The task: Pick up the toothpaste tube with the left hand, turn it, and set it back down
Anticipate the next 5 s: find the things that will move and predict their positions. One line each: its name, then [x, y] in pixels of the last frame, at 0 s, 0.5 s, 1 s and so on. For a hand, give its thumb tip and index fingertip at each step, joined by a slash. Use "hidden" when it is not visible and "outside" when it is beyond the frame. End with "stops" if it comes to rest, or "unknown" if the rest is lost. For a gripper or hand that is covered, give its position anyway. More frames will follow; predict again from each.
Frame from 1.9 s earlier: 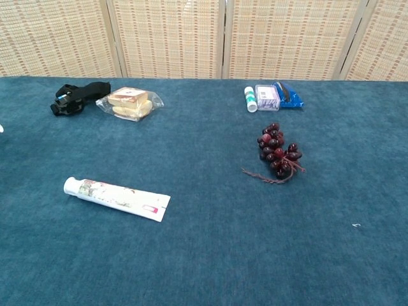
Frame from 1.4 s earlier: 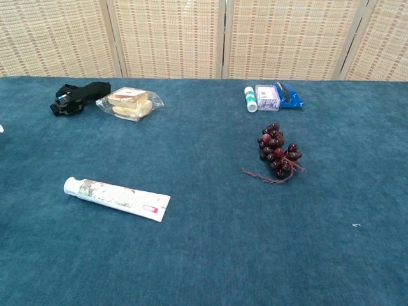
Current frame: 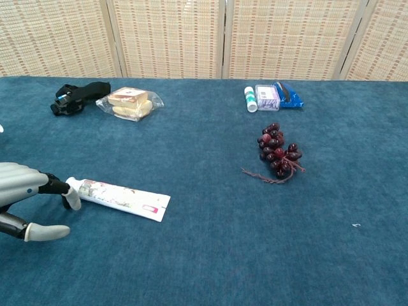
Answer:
white floral toothpaste tube: [119, 198] [128, 195] [128, 193] [127, 193] [120, 198] [95, 203] [65, 197] [55, 193] [55, 193] [55, 194] [58, 196]
left robot hand: [68, 230]/[77, 208] [95, 199]/[104, 177] [125, 199]/[132, 174] [143, 208]/[147, 182] [137, 220]/[135, 195] [109, 231]/[104, 206] [74, 228]/[70, 202] [70, 206]/[69, 180] [78, 178]/[79, 154] [86, 174]/[81, 156] [94, 191]/[97, 169]

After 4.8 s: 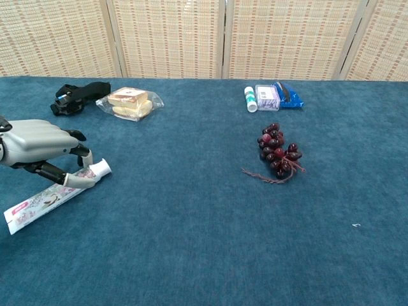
white floral toothpaste tube: [55, 196] [63, 195] [64, 195] [63, 194] [64, 187] [60, 191] [59, 192] [59, 192] [60, 192] [57, 175] [84, 145]
left robot hand: [94, 183]/[88, 168] [94, 203]/[110, 169] [75, 206]/[107, 173] [68, 205]/[100, 175] [68, 196]/[98, 169] [59, 208]/[88, 181] [58, 205]/[83, 181] [56, 205]/[78, 183] [61, 202]/[75, 182] [64, 184]/[71, 166] [89, 156]/[97, 133]

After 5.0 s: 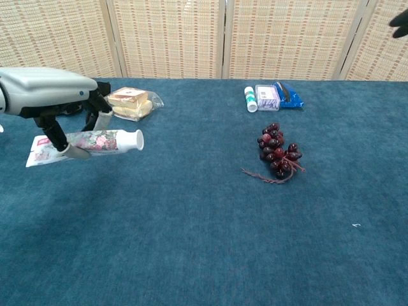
white floral toothpaste tube: [84, 145] [107, 128] [119, 118] [126, 116] [126, 116] [121, 115] [119, 112] [119, 109] [118, 106] [115, 104] [113, 110]
left robot hand: [89, 156]/[97, 133] [113, 138]/[120, 114] [125, 128]/[133, 102] [132, 127]/[140, 101] [134, 126]/[142, 101] [131, 125]/[138, 101] [132, 122]/[138, 100] [131, 120]/[137, 99] [131, 118]/[137, 96] [131, 116]/[136, 93] [129, 122]/[136, 99]
right robot hand: [407, 64]/[394, 36] [319, 66]/[264, 45] [255, 82]/[212, 71] [226, 98]/[189, 87] [210, 107]/[176, 97] [211, 113]/[179, 103] [216, 116]/[184, 107] [222, 119]/[190, 111] [223, 120]/[192, 113] [222, 122]/[193, 114] [234, 112]/[204, 105]

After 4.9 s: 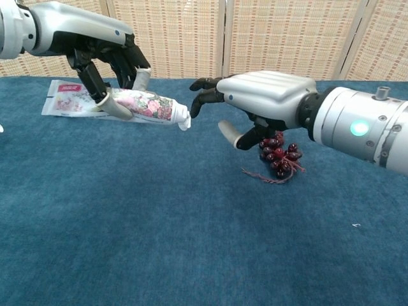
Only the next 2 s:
white floral toothpaste tube: [114, 105] [108, 133] [117, 156] [120, 168] [120, 168]
left robot hand: [131, 117]/[138, 93] [119, 143]/[127, 122] [116, 162]/[127, 146] [95, 154]/[117, 138] [0, 113]/[20, 96]
right robot hand: [221, 122]/[193, 117] [289, 69]/[251, 58] [356, 51]/[314, 39] [407, 48]/[364, 29] outside

